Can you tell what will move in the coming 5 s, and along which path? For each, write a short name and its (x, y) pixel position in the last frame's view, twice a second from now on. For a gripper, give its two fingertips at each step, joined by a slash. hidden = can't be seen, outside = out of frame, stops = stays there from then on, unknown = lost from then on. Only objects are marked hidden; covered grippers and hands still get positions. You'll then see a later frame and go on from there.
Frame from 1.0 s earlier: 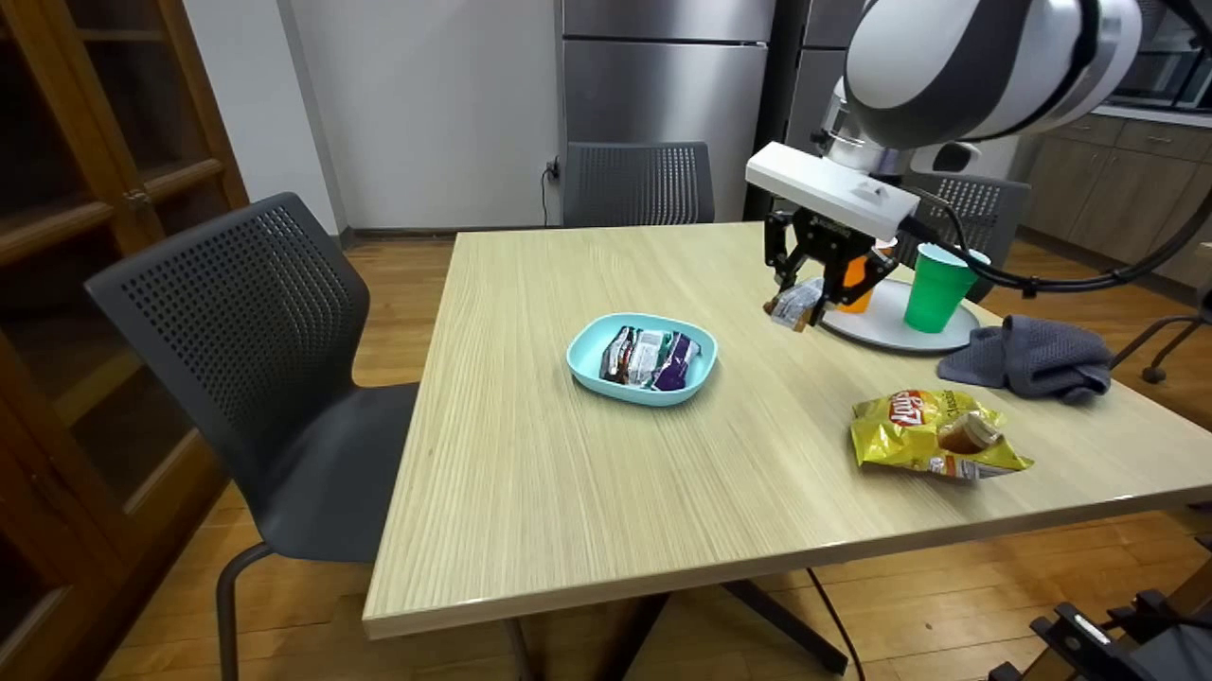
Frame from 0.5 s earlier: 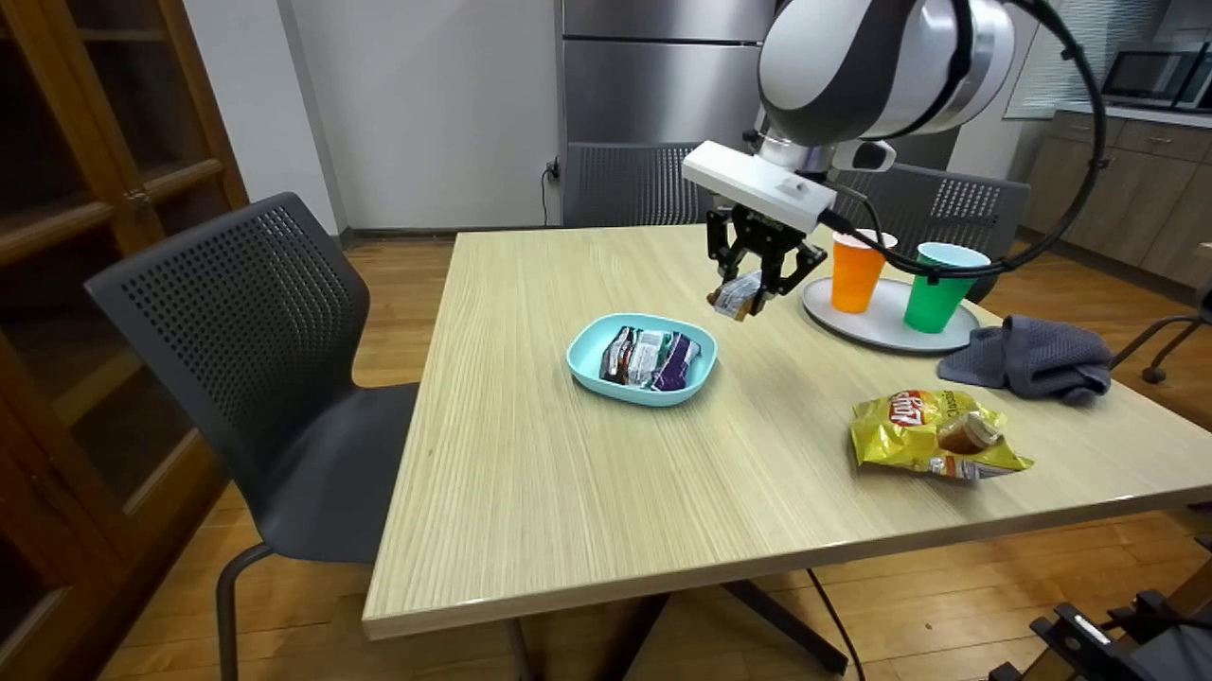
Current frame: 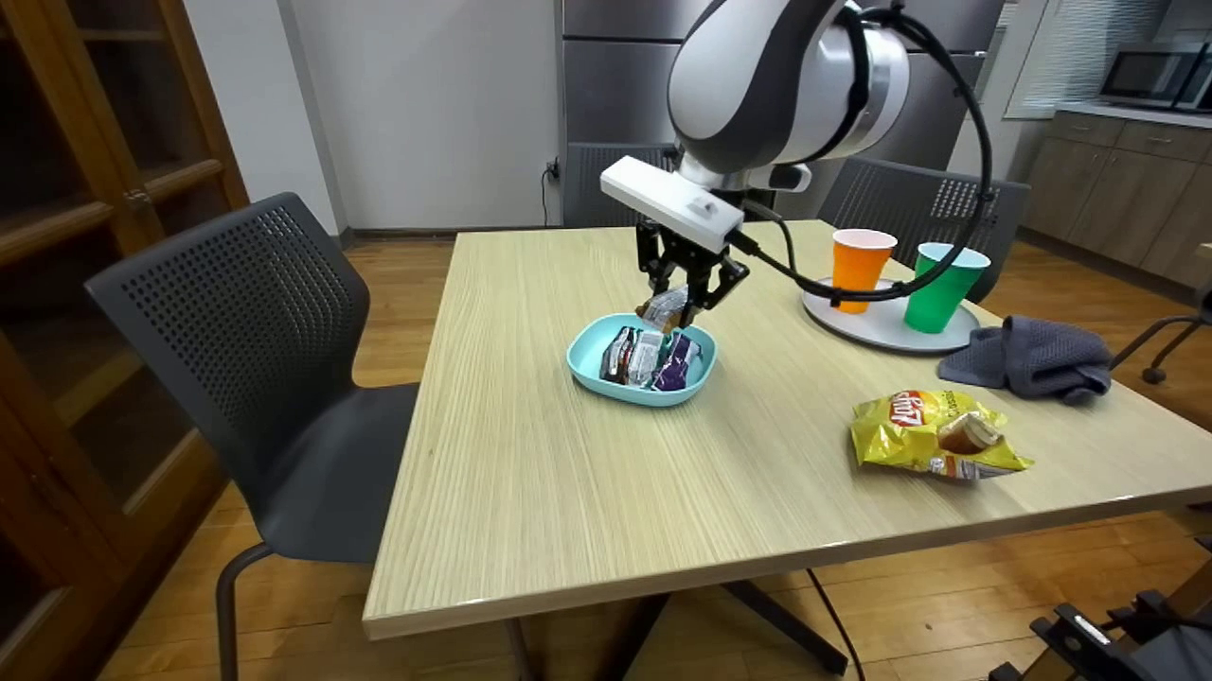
yellow and silver wrapped snack bar: (663, 308) (604, 333) (598, 337) stops
gripper: (683, 324)/(657, 309) (623, 347)/(596, 333) (616, 344)/(590, 332) (619, 340)/(587, 325) (637, 333)/(579, 306) (669, 328)/(609, 305) (723, 302)/(659, 282) (790, 295)/(718, 281) (830, 296)/(754, 291) (848, 297)/(776, 299) (853, 297)/(785, 304)

